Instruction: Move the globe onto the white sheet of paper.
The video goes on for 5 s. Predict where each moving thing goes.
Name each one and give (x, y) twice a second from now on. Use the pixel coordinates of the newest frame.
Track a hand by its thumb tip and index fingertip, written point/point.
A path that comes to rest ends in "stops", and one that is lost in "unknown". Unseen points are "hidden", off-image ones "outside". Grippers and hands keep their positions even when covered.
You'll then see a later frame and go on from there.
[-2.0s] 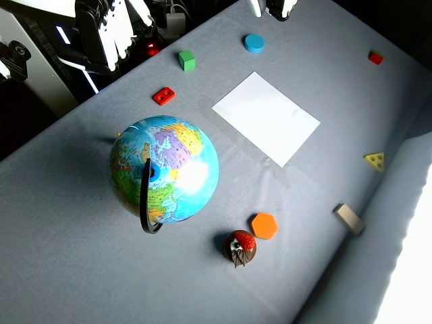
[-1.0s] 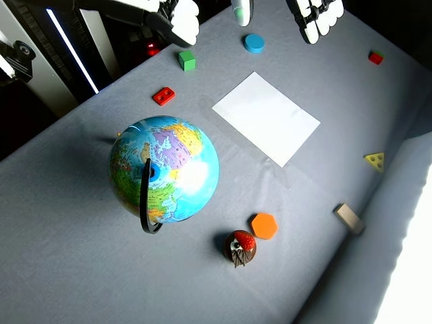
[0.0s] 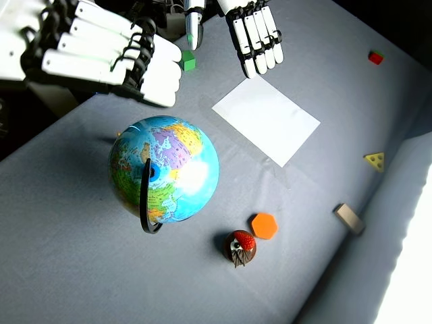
blue globe on black stand: (163, 171) (163, 171) (163, 171) (163, 171) (163, 171) (163, 171) (165, 171) (166, 172) (167, 172) (173, 171) (188, 169)
left white robot hand: (116, 24)/(180, 56) (96, 63)/(166, 124) (84, 98)/(146, 167) (66, 129)/(122, 209) (54, 138)/(109, 204) (42, 147)/(96, 199) (55, 156)/(109, 197) (75, 165)/(129, 195) (95, 173)/(149, 194) (106, 175)/(161, 196) (117, 173)/(171, 192)
right white robot hand: (194, 49)/(251, 77) (189, 51)/(243, 79) (178, 59)/(229, 89) (185, 69)/(232, 97) (190, 71)/(235, 99) (195, 73)/(238, 100) (197, 72)/(240, 100) (199, 71)/(241, 98) stops

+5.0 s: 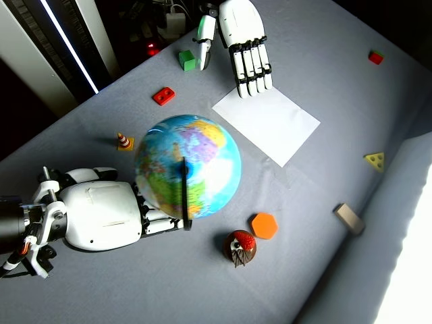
blue globe on black stand: (188, 169) (201, 160) (216, 130) (229, 119) (254, 108) (280, 96) (287, 92) (289, 90) stops
left white robot hand: (117, 173)/(171, 192) (128, 165)/(181, 184) (139, 148)/(192, 161) (151, 139)/(203, 153) (172, 129)/(224, 141) (199, 119)/(248, 128) (202, 113)/(252, 124) (199, 109)/(252, 122) (194, 104)/(245, 123) (178, 98)/(216, 136) (162, 92)/(186, 149)
right white robot hand: (203, 70)/(244, 98) (200, 69)/(241, 98) (203, 70)/(244, 97) (203, 69)/(244, 97) (201, 68)/(243, 97) (202, 68)/(244, 97) (202, 66)/(243, 94) (201, 64)/(243, 92) (196, 61)/(238, 90) (170, 58)/(216, 89) (144, 55)/(193, 89)

